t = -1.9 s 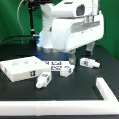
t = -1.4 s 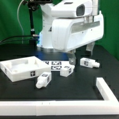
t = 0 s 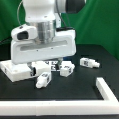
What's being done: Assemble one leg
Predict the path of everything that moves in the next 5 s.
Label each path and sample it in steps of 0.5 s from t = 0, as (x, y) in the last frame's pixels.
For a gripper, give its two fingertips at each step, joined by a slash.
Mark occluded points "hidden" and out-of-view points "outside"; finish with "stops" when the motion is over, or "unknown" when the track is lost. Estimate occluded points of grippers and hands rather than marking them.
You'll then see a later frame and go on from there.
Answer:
white table leg with marker tags: (44, 80) (44, 80) (44, 80) (43, 80) (28, 88) (26, 88) (25, 89) stops
gripper: (37, 72)/(57, 69) (36, 74)/(55, 71) (34, 82)/(52, 81) (39, 82)/(47, 81) (25, 89)/(34, 88) (20, 91)/(29, 90) (10, 76)/(30, 73) (6, 67)/(27, 65) (1, 65)/(20, 63) outside/(17, 62) outside/(15, 67)

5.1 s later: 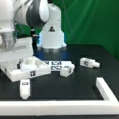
white square tabletop: (25, 68) (25, 68) (29, 67) (37, 61) (49, 67) (55, 72) (65, 82) (71, 89) (75, 90) (77, 91) (77, 91)
gripper: outside/(16, 68) (4, 73)/(17, 70) (10, 72)/(11, 72) (14, 63)/(15, 62) (27, 68)/(28, 68) (30, 73)/(31, 73) (36, 80)/(37, 80) (44, 90)/(45, 90) (49, 93)/(50, 93) (51, 93)/(52, 93) (42, 85)/(59, 85)

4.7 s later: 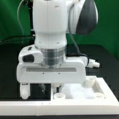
white table leg with marker tags: hidden (67, 70) (67, 70) (67, 70) (67, 70) (67, 70) (67, 70) (67, 70) (68, 69) (71, 65) (74, 64)
gripper: (49, 93)/(54, 93) (42, 73)/(61, 73) (43, 73)/(63, 73) (51, 69)/(70, 71) (53, 65)/(70, 68) (53, 66)/(69, 69) (59, 67)/(73, 71) (58, 68)/(72, 72) (60, 68)/(71, 72) (65, 62)/(72, 63) (67, 61)/(75, 62)

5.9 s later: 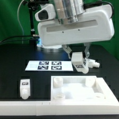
white table leg with marker tags: (80, 62) (88, 66) (96, 69) (102, 73) (103, 79) (100, 82) (100, 85) (100, 86) (100, 86) (100, 85) (101, 85)
gripper: (74, 57)/(83, 57) (79, 57)/(90, 56) (93, 61)/(105, 60) (96, 64)/(108, 63) (98, 70)/(108, 69) (95, 74)/(105, 73) (95, 77)/(105, 77) (91, 78)/(108, 77) (86, 79)/(111, 79) (88, 79)/(112, 80) (98, 81)/(113, 81)

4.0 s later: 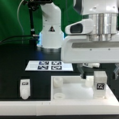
gripper: (86, 79)/(111, 79) (88, 79)/(112, 80) (98, 81)/(113, 81) (97, 81)/(107, 83) (97, 81)/(103, 85) (96, 80)/(105, 85) (87, 77)/(110, 80) (91, 80)/(112, 80) (95, 79)/(105, 81) (97, 79)/(100, 83) (92, 79)/(108, 85)

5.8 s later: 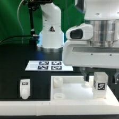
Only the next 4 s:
gripper: (88, 81)/(113, 82) (95, 81)/(105, 83) (96, 80)/(100, 84) (96, 79)/(100, 85) (90, 78)/(108, 85) (87, 81)/(111, 84) (93, 81)/(104, 84) (95, 81)/(100, 85) (98, 81)/(99, 85)

